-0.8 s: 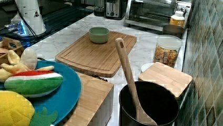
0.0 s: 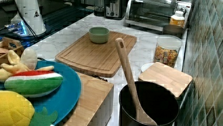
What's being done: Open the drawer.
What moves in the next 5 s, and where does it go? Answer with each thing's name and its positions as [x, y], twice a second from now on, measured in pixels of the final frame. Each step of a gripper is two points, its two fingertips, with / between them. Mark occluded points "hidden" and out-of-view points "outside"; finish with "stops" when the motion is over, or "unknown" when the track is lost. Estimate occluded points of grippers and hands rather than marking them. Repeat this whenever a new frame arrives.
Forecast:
robot gripper: outside outside [64, 50]/[86, 43] [64, 54]/[84, 46] [63, 60]/[80, 51] [67, 64]/[81, 59] [71, 68]/[83, 66] [70, 70]/[83, 70] [66, 70]/[83, 70] [68, 71]/[85, 70] [69, 70]/[88, 69]

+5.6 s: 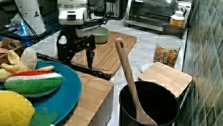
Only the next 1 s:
wooden drawer with black handle: [54, 102] [73, 74] [81, 64]
wooden drawer cabinet: [52, 110] [52, 110] [56, 105]
blue plate: [31, 97] [31, 97] [35, 93]
plush watermelon slice: [33, 84] [33, 84] [37, 80]
plush pineapple: [18, 112] [18, 112] [24, 105]
robot gripper: [70, 69]/[90, 68] [90, 53]/[107, 52] [96, 45]/[111, 44]

